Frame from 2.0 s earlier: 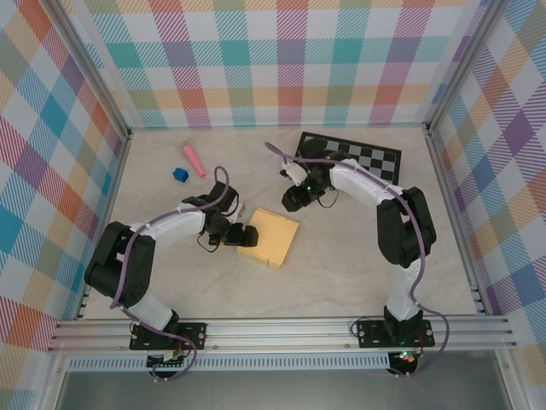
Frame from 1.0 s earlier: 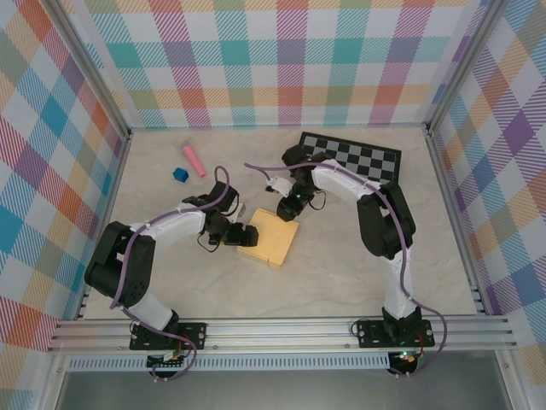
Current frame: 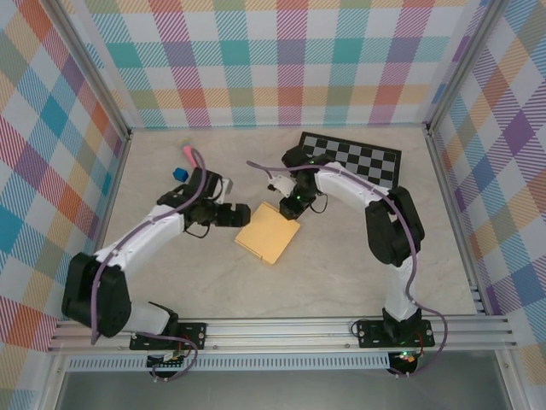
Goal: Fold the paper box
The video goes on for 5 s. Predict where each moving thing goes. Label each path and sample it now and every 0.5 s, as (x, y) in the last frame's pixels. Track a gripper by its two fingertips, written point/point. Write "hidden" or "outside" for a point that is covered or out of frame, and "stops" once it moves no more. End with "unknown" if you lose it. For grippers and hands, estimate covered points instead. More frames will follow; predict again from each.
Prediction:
orange paper box: (268, 233) (277, 231) (286, 228) (293, 227) (298, 227) (303, 228) (306, 222) stops
robot's left gripper: (219, 216)/(246, 218) (234, 211)/(254, 229) (252, 224)/(257, 258) (262, 220)/(260, 251) (278, 209)/(277, 234) (279, 218)/(278, 236) (284, 219)/(287, 236) (284, 216)/(289, 232) stops
robot's right gripper: (286, 216)/(287, 214) (307, 221)/(309, 221) (314, 226)/(315, 226) (318, 226)/(320, 227) (320, 227)/(322, 228) (319, 224)/(326, 227) (338, 203)/(349, 206) (336, 199)/(348, 203) (331, 191)/(342, 195) (328, 195)/(337, 200) (322, 201)/(332, 207)

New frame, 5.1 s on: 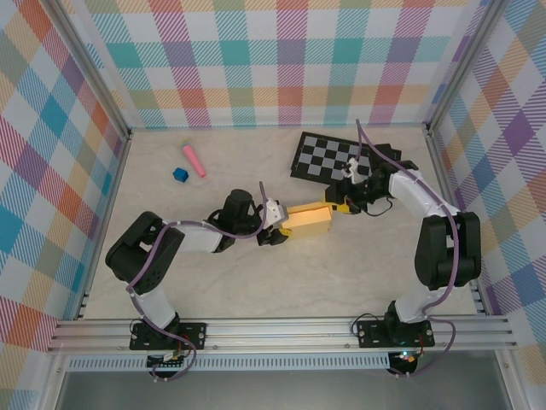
robot's left gripper: (286, 217)/(290, 231) (287, 217)/(291, 231) (287, 218)/(291, 232) (285, 212)/(290, 234) (271, 195)/(282, 223) (243, 184)/(265, 192) (257, 204)/(270, 195) (261, 204)/(275, 192) (267, 211)/(281, 197) (276, 207)/(287, 194) (278, 207)/(289, 194)
robot's right gripper: (323, 202)/(331, 208) (323, 203)/(331, 208) (322, 201)/(330, 206) (323, 201)/(329, 205) (322, 202)/(328, 206) (322, 201)/(328, 206) (321, 200)/(329, 206) (321, 194)/(331, 199) (323, 190)/(334, 196) (321, 191)/(331, 198) (320, 192)/(329, 199)

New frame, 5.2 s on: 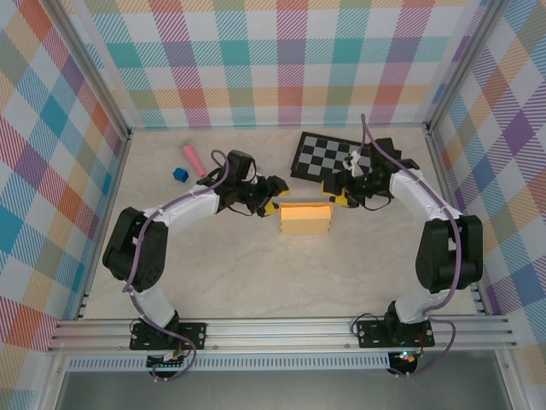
robot's right gripper: (320, 192)/(330, 199) (323, 195)/(334, 205) (323, 197)/(332, 208) (324, 199)/(331, 207) (325, 200)/(331, 207) (326, 202)/(331, 208) (326, 205)/(330, 210) (325, 205)/(330, 211) (323, 201)/(330, 209) (318, 196)/(326, 197) (285, 226)/(298, 220)

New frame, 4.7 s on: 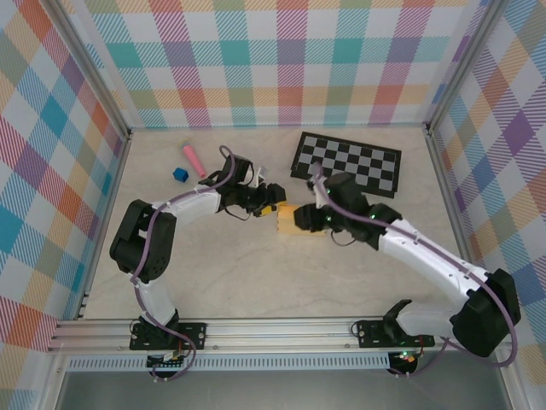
orange paper box: (303, 220) (303, 220) (302, 220) (302, 220) (302, 220) (302, 219) (301, 217) (295, 208) stops
robot's left gripper: (275, 208)/(286, 201) (275, 209)/(285, 201) (274, 209)/(285, 200) (275, 209)/(285, 200) (275, 209)/(285, 200) (276, 209)/(285, 200) (276, 209)/(285, 199) (268, 220)/(278, 209) (262, 216)/(273, 204) (257, 203)/(271, 192) (264, 206)/(279, 198)
robot's right gripper: (296, 215)/(304, 213) (284, 223)/(298, 217) (281, 225)/(308, 209) (275, 224)/(302, 206) (271, 220)/(298, 202) (273, 229)/(287, 212) (276, 219)/(287, 210) (272, 215)/(281, 208) (286, 213)/(298, 200) (302, 203)/(315, 205) (305, 186)/(318, 213)

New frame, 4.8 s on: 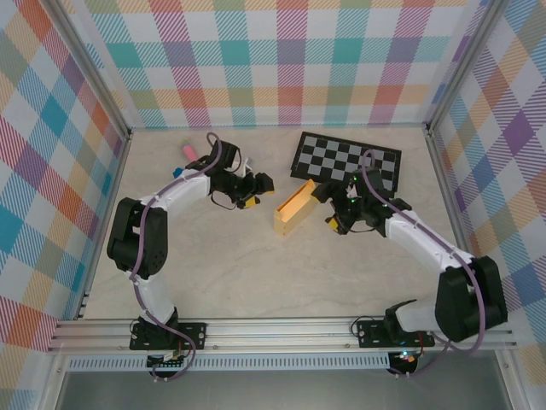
orange paper box: (295, 208) (295, 208) (295, 209) (295, 210) (295, 211) (294, 212) (293, 214) (293, 214) (291, 215) (287, 216) (285, 216)
robot's left gripper: (260, 202)/(274, 192) (265, 211)/(280, 204) (270, 213)/(286, 208) (270, 214)/(286, 209) (270, 214)/(287, 210) (270, 215)/(287, 210) (273, 211)/(289, 208) (279, 217)/(294, 219) (279, 224)/(295, 229) (272, 227)/(289, 233) (270, 227)/(287, 234)
robot's right gripper: (312, 198)/(325, 219) (311, 174)/(320, 200) (308, 177)/(315, 196) (305, 178)/(312, 197) (301, 175)/(311, 195) (298, 180)/(307, 197) (299, 182)/(307, 196) (299, 185)/(306, 196) (299, 186)/(305, 196) (301, 189)/(309, 202) (297, 183)/(305, 197)

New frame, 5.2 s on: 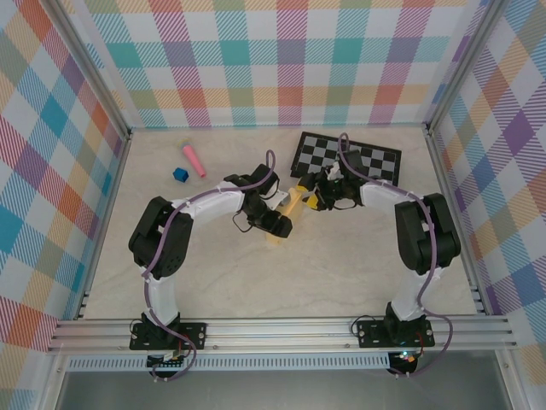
robot's left gripper: (270, 228)/(287, 235) (268, 229)/(285, 237) (261, 208)/(281, 213) (257, 222)/(276, 226) (263, 224)/(281, 229) (266, 224)/(285, 231) (271, 226)/(291, 238) (258, 194)/(283, 212) (169, 191)/(202, 186) (173, 215)/(203, 213) (178, 205)/(206, 205)
robot's right gripper: (296, 188)/(303, 200) (295, 191)/(301, 201) (295, 191)/(301, 200) (295, 190)/(300, 200) (294, 190)/(300, 199) (296, 188)/(305, 201) (323, 186)/(332, 201) (342, 173)/(366, 182) (363, 182)/(397, 176) (358, 216)/(389, 215) (362, 198)/(391, 198)

